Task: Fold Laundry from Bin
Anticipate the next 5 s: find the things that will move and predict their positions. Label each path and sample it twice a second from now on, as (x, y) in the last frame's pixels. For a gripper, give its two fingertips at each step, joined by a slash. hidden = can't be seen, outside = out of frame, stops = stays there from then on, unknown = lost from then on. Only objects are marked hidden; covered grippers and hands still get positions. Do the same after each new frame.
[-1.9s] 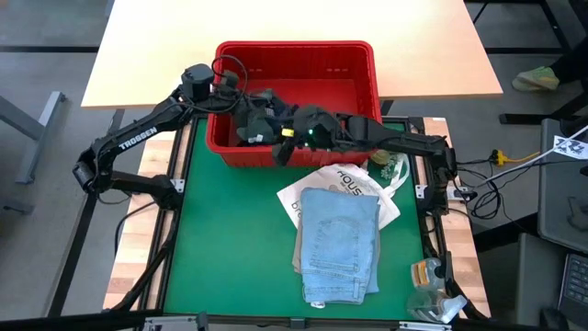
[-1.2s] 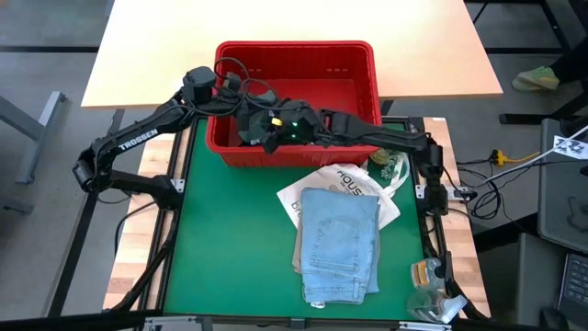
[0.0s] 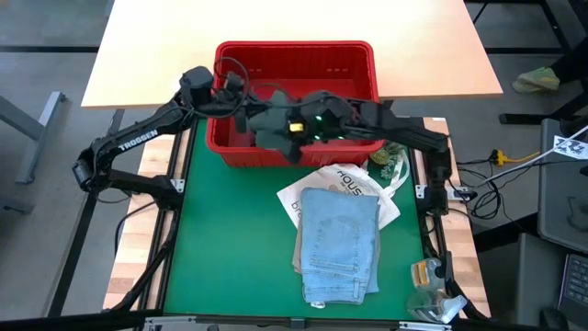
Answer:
dark green button-up shirt: (272, 123) (296, 157) (309, 178) (323, 200) (331, 213) (332, 213) (333, 213) (334, 213) (334, 213) (334, 213) (326, 215)
robot's left gripper: (274, 106)/(274, 106) (275, 104)/(275, 104) (279, 122)/(279, 122) (288, 179)/(286, 182) (308, 196)/(307, 204) (315, 165)/(316, 173) (309, 135)/(311, 142) (308, 140)/(310, 152) (304, 138)/(304, 150) (301, 130)/(301, 142) (303, 140)/(303, 144)
robot's right gripper: (279, 132)/(279, 132) (308, 215)/(308, 215) (351, 297)/(351, 296) (365, 312)/(366, 311) (368, 319)/(369, 318) (369, 318)/(369, 317) (368, 318)/(369, 317) (366, 316)/(366, 315) stops

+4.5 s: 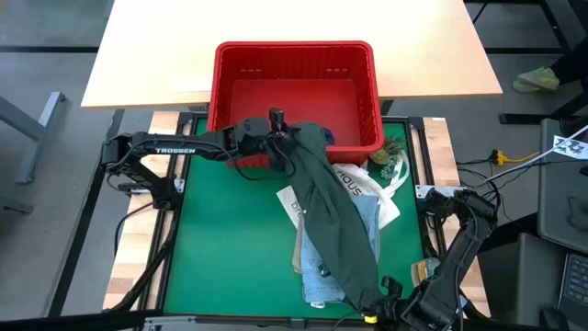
dark green button-up shirt: (334, 213) (326, 215) (318, 216) (304, 218) (277, 246) (269, 285) (274, 275) (278, 265) (283, 261) (280, 264) (278, 267)
robot's left gripper: (301, 130)/(301, 142) (303, 140)/(303, 144) (282, 178)/(282, 178) (245, 191)/(245, 191) (202, 200)/(202, 200) (166, 238)/(166, 238) (170, 244)/(170, 244) (185, 207)/(185, 207) (190, 208)/(190, 208) stops
robot's right gripper: (364, 314)/(364, 314) (364, 314)/(364, 314) (362, 314)/(363, 313) (343, 297)/(343, 297) (341, 304)/(341, 304) outside (385, 310)/(385, 310) (373, 267)/(373, 267) (386, 241)/(386, 240) (388, 271)/(389, 270) (385, 286)/(388, 280)

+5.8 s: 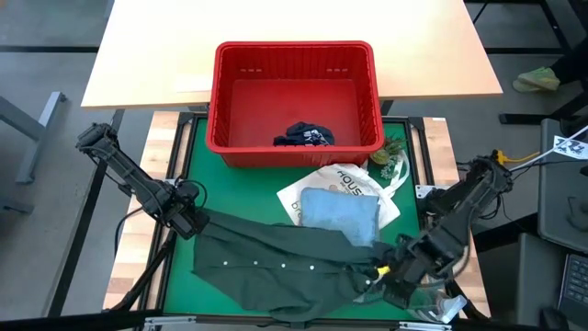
dark green button-up shirt: (284, 267) (285, 266) (287, 266) (288, 266) (289, 264) (289, 246) (289, 240) (291, 249) (292, 256) stops
robot's left gripper: (189, 213)/(189, 213) (189, 213)/(189, 213) (189, 213)/(189, 213) (189, 213)/(189, 213) (189, 212)/(189, 212) (205, 191)/(205, 191) (207, 180)/(207, 180) (208, 215)/(208, 215) (210, 234)/(210, 234) (214, 244)/(217, 249) (235, 253)/(236, 259)
robot's right gripper: (385, 283)/(388, 273) (345, 235)/(352, 229) (336, 234)/(343, 231) (328, 240)/(334, 237) (326, 235)/(327, 235) (332, 194)/(332, 194) (346, 181)/(346, 181) (350, 221)/(350, 221) (356, 247)/(356, 247) (359, 257)/(360, 251) (360, 268)/(361, 258)

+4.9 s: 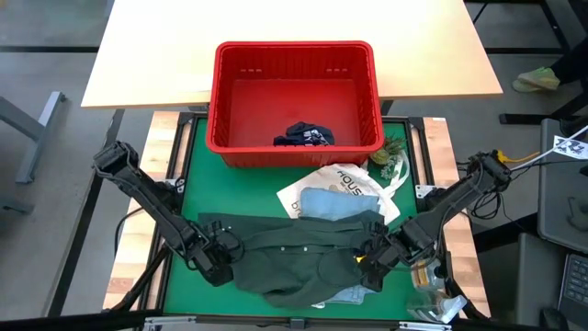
robot's left gripper: (232, 252)/(234, 259) (247, 237)/(249, 243) (256, 220)/(258, 226) (257, 218)/(259, 224) (257, 218)/(259, 224) (257, 218)/(259, 224) (257, 218)/(259, 224) (248, 222)/(250, 228) stops
robot's right gripper: (358, 265)/(360, 255) (336, 244)/(339, 233) (305, 228)/(309, 219) (299, 226)/(301, 217) (301, 229)/(301, 228) (312, 266)/(312, 266) (315, 280)/(315, 280) (319, 292)/(321, 285) (309, 275)/(309, 266) (327, 227)/(330, 219) (350, 274)/(353, 266)

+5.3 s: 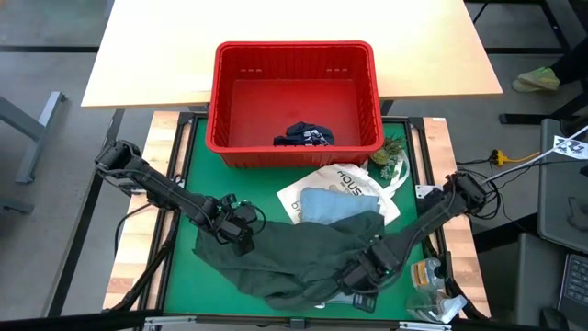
robot's left gripper: (249, 223)/(251, 229) (228, 218)/(230, 224) (215, 220)/(217, 226) (205, 211)/(208, 216) (202, 202)/(205, 207) (206, 216)/(209, 222) (225, 258)/(227, 263) (250, 272)/(251, 279) (261, 290)/(261, 300) (273, 291)/(270, 304) (277, 284)/(275, 295)
robot's right gripper: (364, 289)/(367, 280) (354, 227)/(358, 219) (365, 225)/(369, 217) (371, 220)/(375, 213) (369, 215)/(373, 208) (366, 211)/(371, 204) (337, 251)/(339, 242) (345, 287)/(345, 277) (347, 292)/(346, 279) stops

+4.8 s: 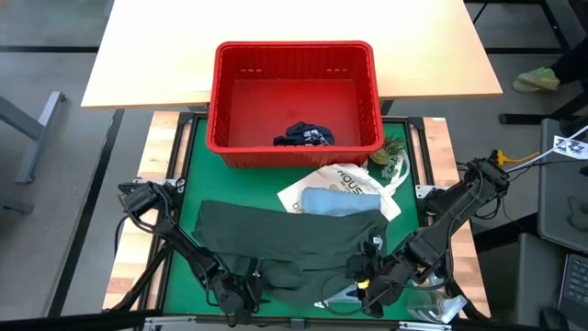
robot's left gripper: (274, 289)/(271, 301) (284, 294)/(283, 296) (295, 291)/(295, 291) (288, 270)/(288, 270) (289, 265)/(289, 265) (286, 249)/(286, 249) (286, 212)/(286, 212) stops
robot's right gripper: (346, 292)/(346, 276) (346, 293)/(346, 276) (348, 299)/(347, 283) (342, 297)/(341, 280) (337, 283)/(337, 277) (340, 250)/(340, 250) (340, 271)/(340, 271) (342, 288)/(342, 279) (336, 282)/(333, 267) (340, 274)/(337, 260) (338, 265)/(337, 250)

